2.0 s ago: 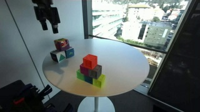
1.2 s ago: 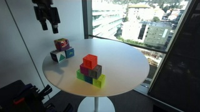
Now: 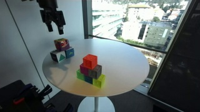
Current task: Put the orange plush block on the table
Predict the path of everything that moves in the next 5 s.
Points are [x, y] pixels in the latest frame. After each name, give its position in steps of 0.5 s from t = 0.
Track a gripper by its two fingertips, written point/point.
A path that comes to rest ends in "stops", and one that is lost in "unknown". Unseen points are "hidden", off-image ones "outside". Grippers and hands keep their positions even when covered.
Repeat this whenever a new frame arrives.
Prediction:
gripper: [61, 35]/[51, 32] [63, 34]/[54, 32] [62, 32]/[54, 30] [61, 32]/[52, 30] [60, 32]/[52, 30] [61, 34]/[52, 31] [61, 35]/[53, 33] [61, 37]/[53, 35] [63, 39]/[55, 37] [64, 39]/[56, 37] [64, 40]/[57, 38]

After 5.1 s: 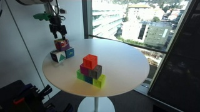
gripper: [64, 40]/[57, 39] [64, 41]/[57, 40] [64, 41]/[57, 40] [65, 39]/[58, 38] [65, 39]/[58, 38] [65, 39]/[58, 38] [65, 40]/[58, 39] [65, 42]/[57, 40] [64, 43]/[59, 42] [64, 41]/[61, 41] [66, 39]/[63, 38]

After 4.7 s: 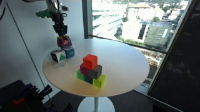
orange and purple plush block: [64, 42] [67, 45] [69, 48] [71, 51] [72, 54] [71, 60] [68, 61] stops
gripper: [64, 40]/[62, 39] [67, 40]/[65, 39] [69, 45]/[66, 44] [71, 49]/[68, 49] [72, 52]/[69, 52] [74, 53]/[67, 51] [75, 52]/[66, 50] [72, 48]/[63, 45] [68, 41]/[60, 39] [64, 35]/[55, 33] [62, 29]/[52, 28]

